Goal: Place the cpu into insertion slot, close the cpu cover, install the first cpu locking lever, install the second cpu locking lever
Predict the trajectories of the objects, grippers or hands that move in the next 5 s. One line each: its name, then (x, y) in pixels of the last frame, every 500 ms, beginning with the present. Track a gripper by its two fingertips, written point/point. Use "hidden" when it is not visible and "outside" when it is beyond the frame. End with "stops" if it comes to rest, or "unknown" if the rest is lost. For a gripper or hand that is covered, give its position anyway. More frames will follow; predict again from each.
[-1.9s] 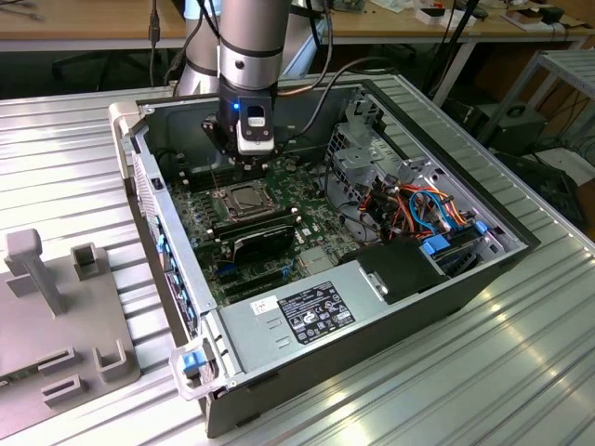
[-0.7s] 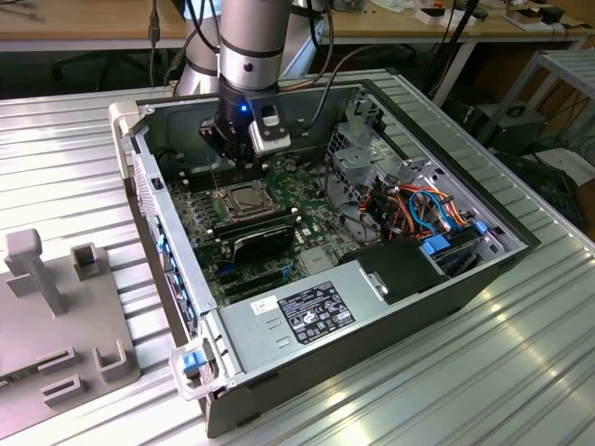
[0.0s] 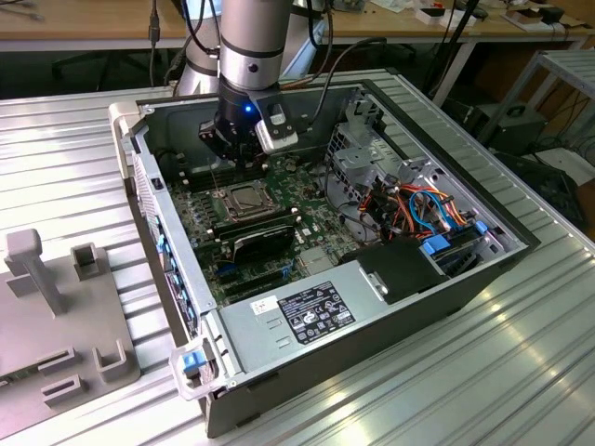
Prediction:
gripper: (239, 174)/(239, 174) (239, 174)/(239, 174) (237, 174)/(237, 174) (235, 170)/(235, 170) (235, 169)/(234, 169) (234, 169)/(233, 169) (226, 170)/(226, 170) (218, 172)/(218, 172) (212, 173)/(211, 173) (207, 171)/(207, 171) (203, 168)/(203, 168)

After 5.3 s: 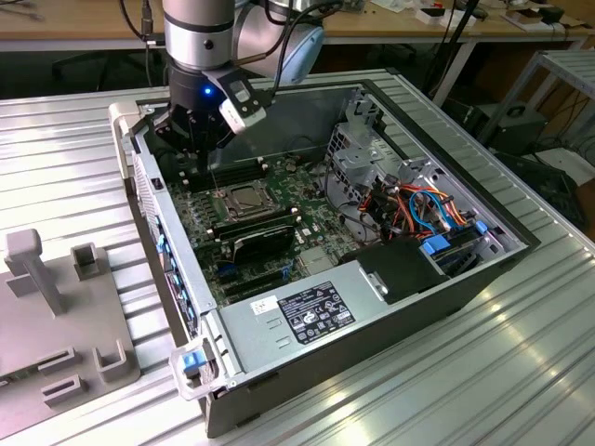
metal CPU locking lever: (214, 179) (214, 179) (214, 179) (214, 179) (214, 179) (214, 179) (215, 179) (216, 178) (218, 177) (228, 177) (233, 177)
gripper: (202, 167)/(201, 167) (201, 166)/(201, 166) (202, 167)/(201, 167) (201, 168)/(201, 168) (202, 168)/(202, 168) (203, 167)/(203, 168) (205, 167)/(204, 167) (209, 166)/(209, 166) (214, 165)/(214, 166) (219, 165)/(218, 165) (220, 165)/(220, 165)

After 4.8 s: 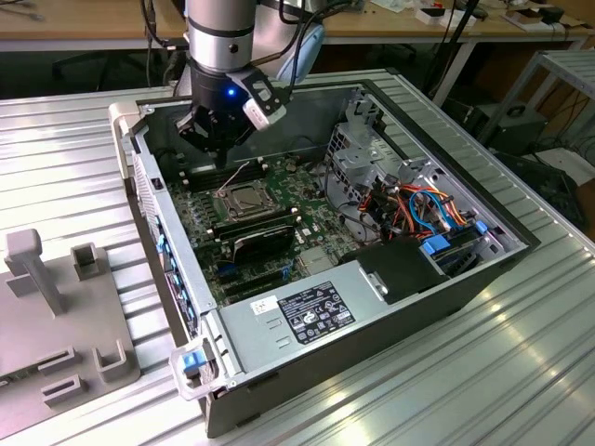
gripper: (220, 164)/(220, 164) (220, 168)/(220, 168) (220, 172)/(220, 172) (221, 175)/(220, 175) (221, 176)/(220, 176) (222, 178)/(221, 178) (222, 179)/(221, 179) (225, 179)/(224, 179) (226, 179)/(226, 180) stops

